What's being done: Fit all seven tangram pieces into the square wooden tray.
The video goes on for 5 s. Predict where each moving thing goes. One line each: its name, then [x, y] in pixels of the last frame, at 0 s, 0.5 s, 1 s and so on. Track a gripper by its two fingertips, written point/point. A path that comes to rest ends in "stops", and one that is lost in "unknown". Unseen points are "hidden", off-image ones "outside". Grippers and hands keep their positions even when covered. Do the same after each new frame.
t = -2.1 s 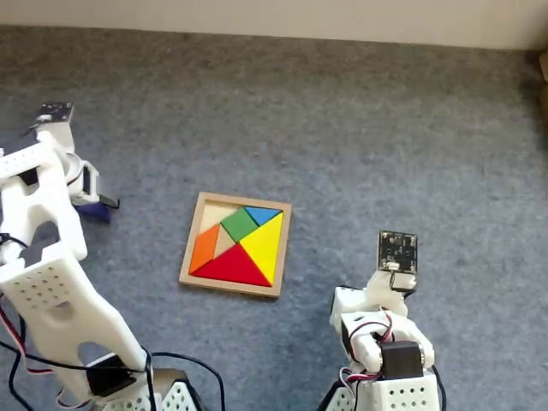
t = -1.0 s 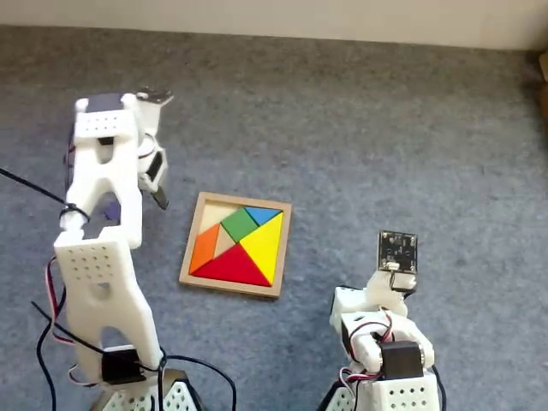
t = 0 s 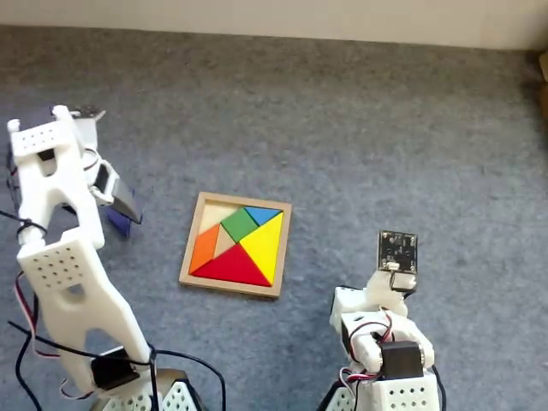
purple triangle tangram piece: [122, 213] [122, 213] [127, 210] [129, 209] [130, 207] [132, 206] [132, 206] [133, 207] [134, 207] [139, 208] [141, 209]
left gripper: [140, 223]/[83, 215] [140, 231]/[93, 219] [138, 230]/[104, 218] [145, 222]/[108, 212] [151, 214]/[112, 206] [157, 207]/[116, 201] [156, 204]/[117, 198] [153, 208]/[119, 199] [149, 213]/[120, 199] [156, 215]/[128, 199] [153, 217]/[129, 201]

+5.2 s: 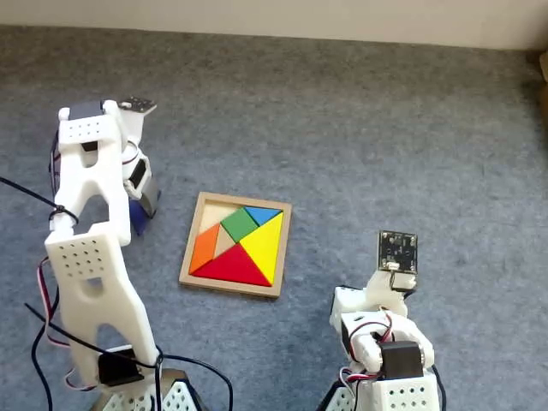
purple triangle tangram piece: [141, 210] [141, 210] [142, 210] [144, 212] [157, 213] [194, 214] [207, 211] [213, 212] stops
left gripper: [152, 218]/[130, 201] [152, 218]/[131, 202] [158, 219]/[131, 203] [164, 221]/[134, 205] [170, 222]/[149, 206] [204, 229]/[187, 208] [216, 224]/[199, 203] [219, 223]/[200, 202] [205, 219]/[188, 201] [177, 236]/[162, 222] [153, 280]/[137, 270]

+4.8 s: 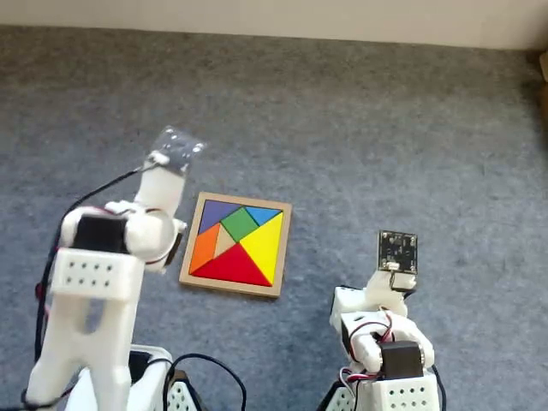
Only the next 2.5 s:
left gripper: [158, 267]/[142, 255] [146, 300]/[130, 293] [151, 317]/[135, 310] [153, 321]/[138, 314] stops

